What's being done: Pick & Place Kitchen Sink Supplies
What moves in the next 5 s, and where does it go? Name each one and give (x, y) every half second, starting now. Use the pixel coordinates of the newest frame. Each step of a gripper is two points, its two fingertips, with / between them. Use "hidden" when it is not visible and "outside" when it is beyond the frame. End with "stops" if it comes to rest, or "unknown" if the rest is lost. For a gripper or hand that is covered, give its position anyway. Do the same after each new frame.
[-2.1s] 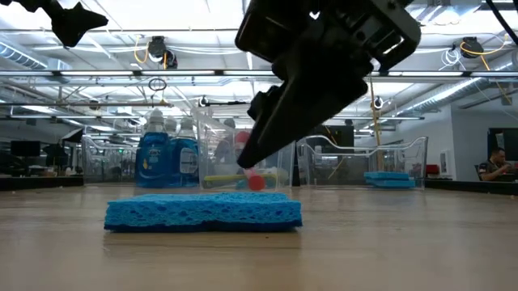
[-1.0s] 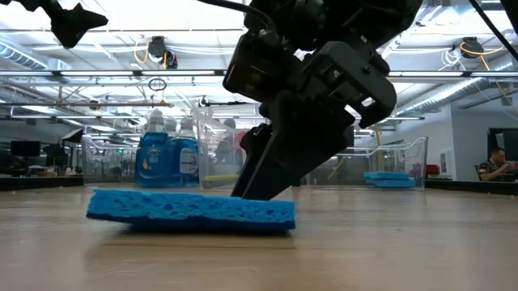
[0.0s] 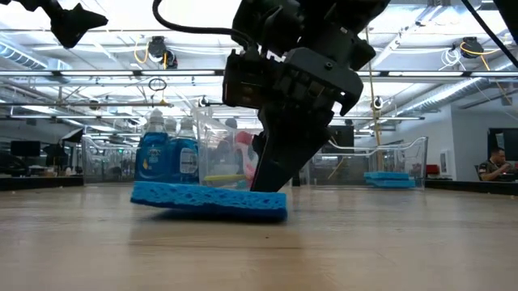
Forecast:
blue sponge: (210, 200) (217, 194) (284, 194) (252, 116) (253, 88) (255, 59) (317, 60) (345, 100) (372, 148) (358, 149) (360, 157)
robot's left gripper: (111, 21)/outside (111, 21)/outside (111, 20)/outside (115, 8)/outside (121, 8)/outside (132, 23)/outside (137, 28)/outside (140, 21)/outside stops
robot's right gripper: (320, 265)/(312, 260) (319, 261)/(318, 261) (317, 210)/(317, 210) (283, 131)/(283, 131) (257, 92)/(257, 92) (279, 78)/(279, 78) (334, 63)/(334, 63) (359, 93)/(359, 93) (385, 142)/(385, 142) (372, 147)/(372, 147) (371, 148)/(371, 148)

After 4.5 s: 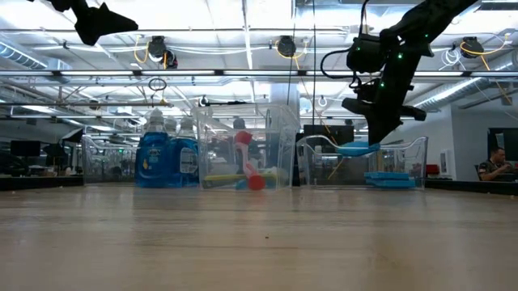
blue sponge: (358, 149) (360, 157) (363, 166) (365, 173) stops
robot's left gripper: (141, 25)/outside (141, 25)/outside (141, 25)/outside (141, 25)/outside (141, 25)/outside (141, 25)/outside (140, 26)/outside (140, 26)/outside (139, 28)/outside (131, 43)/outside (92, 52)/outside
robot's right gripper: (372, 147)/(372, 147) (371, 148)/(371, 148) (374, 158)/(374, 158) (370, 158)/(374, 158) (351, 135)/(355, 137) (349, 89)/(349, 89) (362, 60)/(362, 60) (373, 75)/(373, 75) (384, 71)/(384, 71) (397, 46)/(397, 46) (401, 43)/(401, 43)

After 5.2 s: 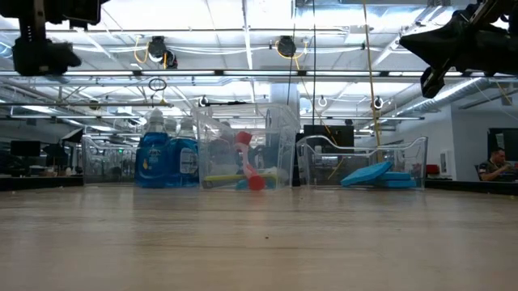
robot's left gripper: (85, 61)/outside (43, 77)/(54, 15) (8, 77)/(32, 24) (17, 79)/(26, 25) outside outside outside outside outside outside outside

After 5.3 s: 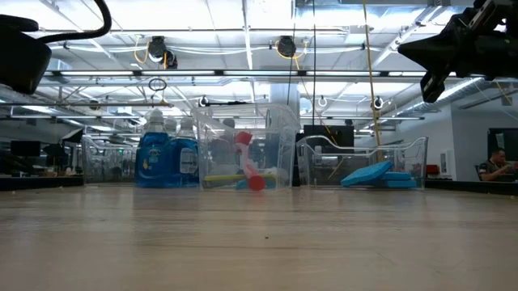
blue sponge: hidden hidden hidden hidden hidden (28, 189) (133, 133) (234, 78) (293, 46) (295, 43) (290, 43)
robot's left gripper: outside outside outside outside outside outside (114, 167)/(115, 166) (253, 81)/(253, 81) (295, 49)/(295, 49) (293, 37)/(293, 37) (284, 41)/(284, 41)
robot's right gripper: (399, 52)/(399, 52) (399, 52)/(399, 52) (399, 60)/(399, 60) (399, 61)/(399, 61) (396, 63)/(396, 63) (397, 63)/(397, 63) (398, 61)/(398, 61) (401, 43)/(401, 43) (382, 44)/(379, 53) (358, 31)/(353, 50) (323, 20)/(321, 37)

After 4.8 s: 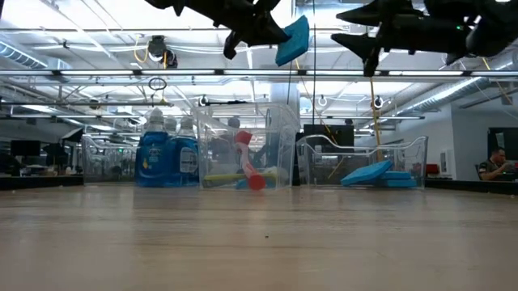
blue sponge: (292, 41) (287, 45) (291, 48) (294, 50) (300, 55) (307, 60) (314, 65) (340, 94) (345, 116) (344, 134) (343, 152)
robot's left gripper: (287, 39)/(287, 39) (282, 42)/(282, 42) (282, 42)/(282, 42) (284, 43)/(284, 43) (295, 48)/(295, 48) (295, 47)/(295, 47) (289, 43)/(296, 36) (260, 26)/(275, 12) (225, 23)/(239, 11) (213, 25)/(225, 11) (187, 29)/(196, 11)
robot's right gripper: (336, 23)/(332, 40) (307, 27)/(307, 43) (302, 32)/(303, 46) (302, 30)/(303, 45) (301, 37)/(303, 51) (303, 51)/(303, 52) (310, 59)/(310, 59) (338, 85)/(338, 85) (342, 122)/(342, 122) (338, 136)/(338, 136) (338, 144)/(338, 144)

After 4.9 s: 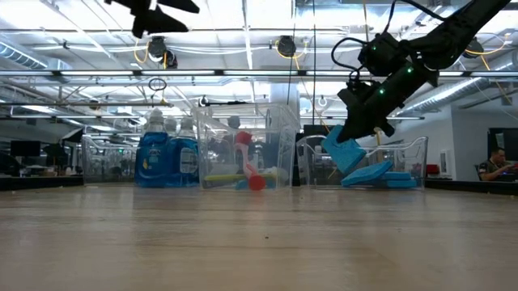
blue sponge: (343, 149) (342, 163) (342, 174) (342, 177) stops
robot's left gripper: (192, 28)/(202, 10) (176, 40)/(184, 22) (170, 56)/(180, 38) (157, 34)/(159, 12) (142, 28)/(137, 3) (127, 42)/(116, 17) (127, 62)/(116, 39) (127, 60)/(117, 35) (128, 60)/(118, 39) (127, 66)/(115, 49) (128, 65)/(114, 45)
robot's right gripper: (338, 143)/(338, 143) (341, 148)/(344, 149) (338, 143)/(345, 146) (342, 96)/(348, 101) (367, 78)/(372, 84) (387, 72)/(390, 79) (395, 97)/(398, 105) (385, 104)/(386, 116) (392, 115)/(391, 127) (393, 119)/(391, 129) (399, 112)/(394, 123)

